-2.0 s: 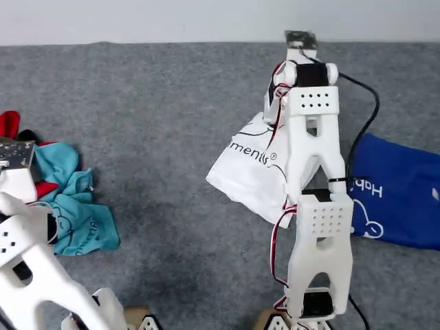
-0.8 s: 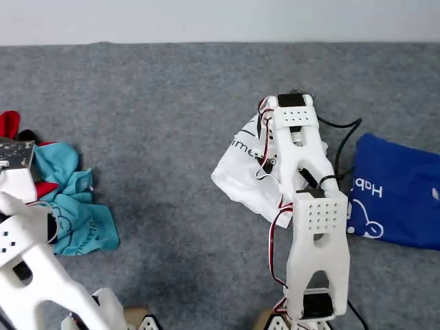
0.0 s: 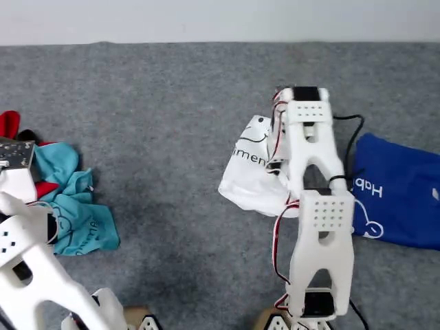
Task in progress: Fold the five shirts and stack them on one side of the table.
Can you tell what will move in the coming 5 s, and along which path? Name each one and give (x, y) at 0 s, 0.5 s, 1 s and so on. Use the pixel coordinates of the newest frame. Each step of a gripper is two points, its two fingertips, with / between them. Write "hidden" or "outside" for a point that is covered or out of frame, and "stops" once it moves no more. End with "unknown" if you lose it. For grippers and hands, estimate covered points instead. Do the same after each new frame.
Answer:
white printed shirt: (280, 168) (325, 162) (367, 170) (386, 184) (393, 190) (394, 195) stops
left gripper: (45, 224)/(38, 224) (45, 224)/(38, 224) (45, 224)/(38, 224) (45, 224)/(38, 224) (45, 224)/(38, 224) (45, 225)/(38, 225) (45, 223)/(38, 223) (42, 220)/(36, 220) (53, 226)/(41, 225) (82, 246)/(58, 241) (96, 246)/(67, 237)
right gripper: (280, 172)/(294, 171) (330, 160)/(340, 158) (372, 167)/(381, 165) (396, 183)/(406, 182) (409, 189)/(419, 190) (415, 194)/(425, 197) (402, 197)/(427, 206) (377, 196)/(402, 204) (354, 204)/(378, 210) (352, 202)/(375, 206) (351, 205)/(375, 209)

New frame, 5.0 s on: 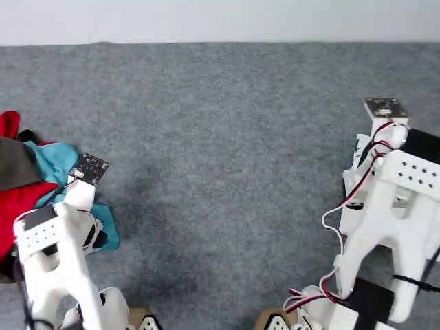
teal printed shirt: (70, 204) (61, 194) (78, 139) (111, 129) (140, 167) (170, 205) (182, 220) (182, 220) (181, 221) (184, 220) (208, 204)
left gripper: (96, 246)/(67, 237) (76, 217)/(63, 213) (85, 123)/(77, 120) (91, 100)/(82, 99) (76, 147)/(66, 147) (61, 194)/(49, 196) (53, 216)/(42, 219) (49, 221)/(40, 224) (49, 221)/(40, 224) (60, 212)/(51, 214) (107, 194)/(98, 194)
right gripper: (351, 205)/(375, 209) (351, 205)/(375, 209) (351, 205)/(375, 209) (333, 208)/(355, 209) (303, 214)/(322, 208) (272, 219)/(288, 208) (258, 232)/(273, 217) (256, 250)/(269, 232) (254, 252)/(263, 243) (254, 232)/(262, 227) (298, 188)/(304, 181)

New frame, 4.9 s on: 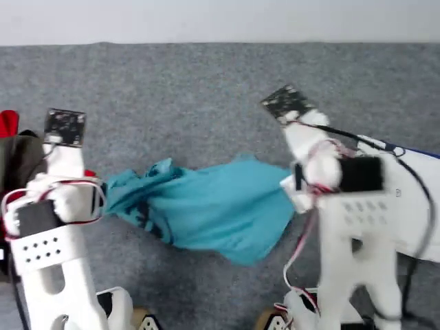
teal printed shirt: (203, 206) (227, 194) (223, 210) (215, 214) (209, 216) (207, 218) (207, 218) (207, 216) (207, 214) (208, 212) (209, 159)
left gripper: (100, 194)/(91, 195) (135, 192)/(122, 191) (170, 159)/(144, 153) (157, 198)/(140, 193) (151, 211)/(136, 206) (181, 179)/(158, 172) (201, 155)/(179, 153) (203, 147)/(185, 146) (200, 142)/(187, 141) (197, 137)/(189, 136) (115, 77)/(107, 78)
right gripper: (291, 188)/(297, 181) (326, 184)/(332, 177) (316, 219)/(322, 212) (313, 227)/(319, 220) (311, 232)/(317, 225) (310, 235)/(315, 228) (309, 235)/(315, 228) (310, 234)/(315, 228) (311, 233)/(316, 227) (311, 233)/(317, 226) (347, 154)/(355, 146)

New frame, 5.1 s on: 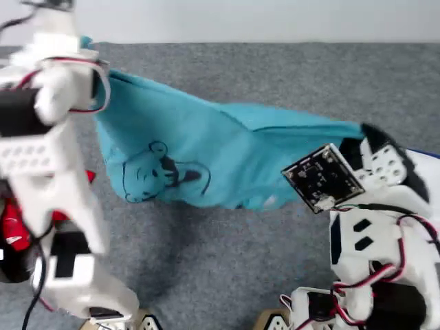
teal printed shirt: (210, 146) (219, 121) (237, 119) (236, 144) (222, 181) (212, 170) (212, 160) (210, 161) (209, 166) (210, 178) (210, 183)
left gripper: (94, 62)/(87, 63) (65, 62)/(57, 66) (60, 98)/(50, 102) (34, 117)/(23, 120) (66, 130)/(56, 131) (110, 114)/(102, 114) (117, 106)/(109, 106) (117, 114)/(110, 113) (118, 129)/(111, 128) (118, 164)/(111, 162) (112, 175)/(104, 172)
right gripper: (356, 135)/(364, 126) (401, 38)/(413, 28) (418, 4)/(432, 2) (431, 29)/(439, 21) (376, 63)/(384, 54) (308, 48)/(315, 37) (296, 46)/(302, 36) (290, 71)/(295, 62) (288, 105)/(292, 96) (296, 163)/(300, 155) (289, 202)/(294, 194)

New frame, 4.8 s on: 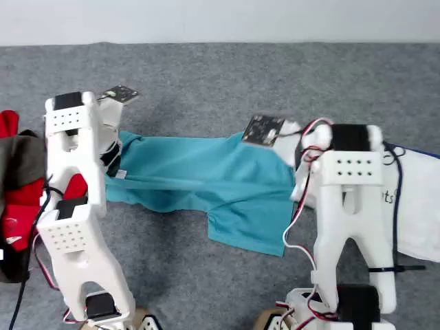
teal printed shirt: (210, 183) (210, 183) (208, 184) (206, 185) (205, 185) (205, 185) (205, 185) (202, 185) (195, 183) (197, 183) (203, 183)
left gripper: (112, 175)/(105, 172) (111, 175)/(103, 171) (116, 158)/(105, 157) (122, 141)/(107, 142) (125, 135)/(110, 136) (126, 136)/(114, 137) (128, 137)/(119, 137) (116, 142)/(108, 142) (89, 142)/(81, 143) (97, 125)/(88, 127) (81, 122)/(72, 124)
right gripper: (293, 190)/(297, 182) (283, 220)/(290, 212) (276, 194)/(284, 185) (268, 167)/(278, 158) (266, 156)/(275, 147) (268, 154)/(276, 146) (269, 152)/(277, 145) (275, 152)/(283, 146) (286, 154)/(293, 148) (265, 144)/(272, 139) (279, 151)/(287, 146)

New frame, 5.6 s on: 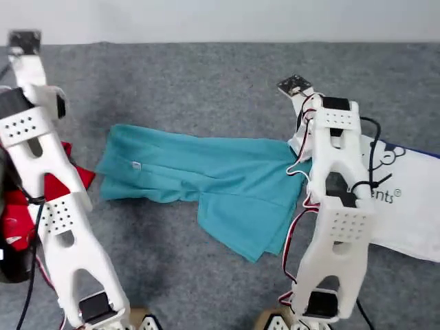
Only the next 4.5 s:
left gripper: (62, 118)/(53, 121) (89, 123)/(81, 124) (130, 171)/(123, 169) (110, 186)/(102, 183) (110, 182)/(102, 180) (104, 178)/(96, 176) (110, 174)/(102, 172) (113, 196)/(104, 194) (98, 194)/(91, 192) (96, 204)/(89, 202)
right gripper: (297, 159)/(305, 154) (277, 158)/(285, 153) (273, 199)/(280, 195) (287, 206)/(294, 201) (262, 210)/(270, 205) (273, 223)/(280, 219) (287, 217)/(295, 213) (277, 219)/(285, 214) (278, 212)/(286, 208) (289, 217)/(296, 213)

